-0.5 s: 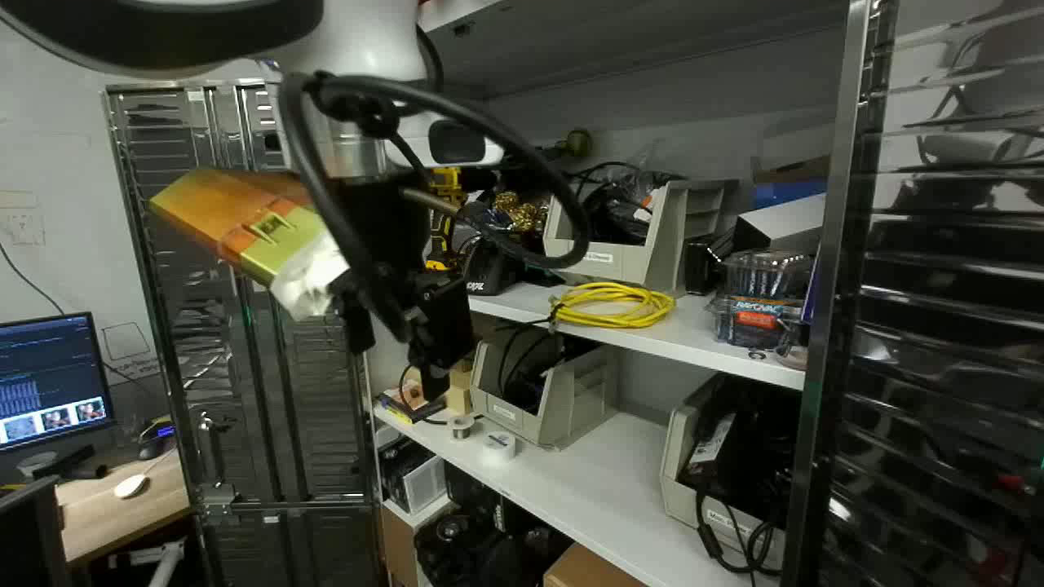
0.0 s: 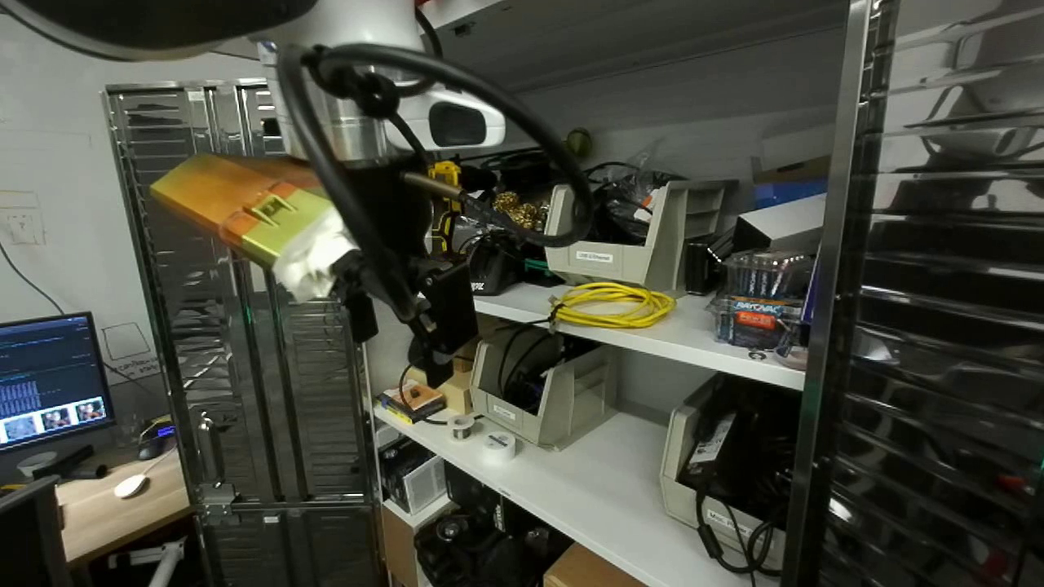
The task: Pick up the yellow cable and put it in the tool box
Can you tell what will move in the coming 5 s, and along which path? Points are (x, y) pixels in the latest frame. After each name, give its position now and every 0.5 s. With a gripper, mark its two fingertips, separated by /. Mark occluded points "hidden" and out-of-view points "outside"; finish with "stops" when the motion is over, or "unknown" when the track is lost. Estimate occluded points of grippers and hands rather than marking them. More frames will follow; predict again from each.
yellow coiled cable: (612, 305) (612, 305) (612, 305) (612, 306) (612, 307) (606, 309) (579, 307) (563, 277) (592, 185) (624, 138) (623, 169)
gripper: (441, 381)/(371, 342) (442, 386)/(372, 348) (526, 378)/(467, 332) (607, 346)/(558, 304) (625, 347)/(586, 314) (620, 339)/(605, 327) (602, 335)/(597, 332) (581, 287)/(575, 284) (611, 183)/(605, 181) (648, 136)/(643, 135) (640, 183)/(635, 181)

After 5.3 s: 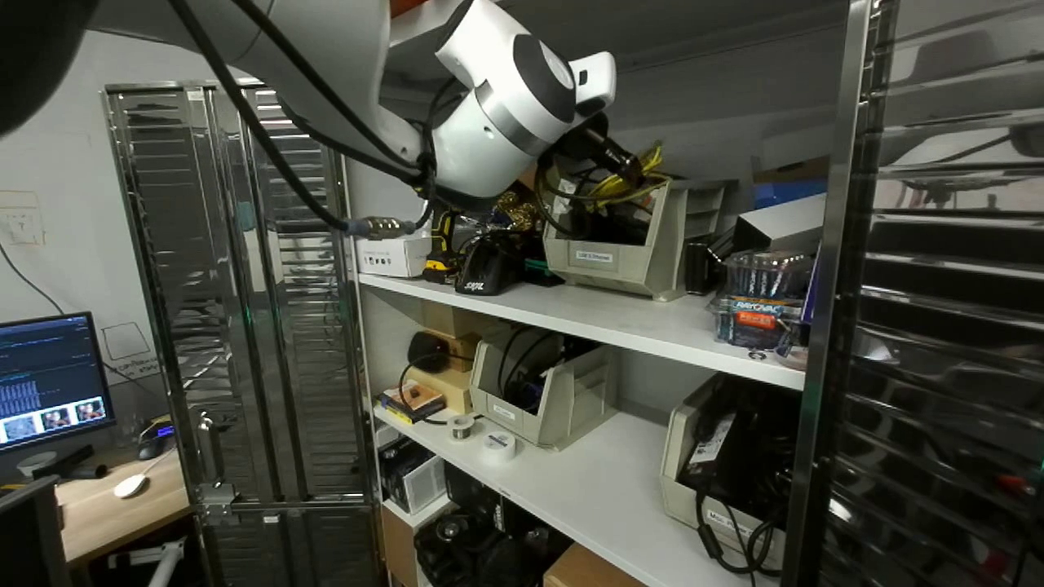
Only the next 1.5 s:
yellow coiled cable: (623, 179) (620, 207) stops
gripper: (641, 182)/(631, 177) (627, 179)/(598, 166) (613, 213)/(578, 200) (537, 254)/(494, 238)

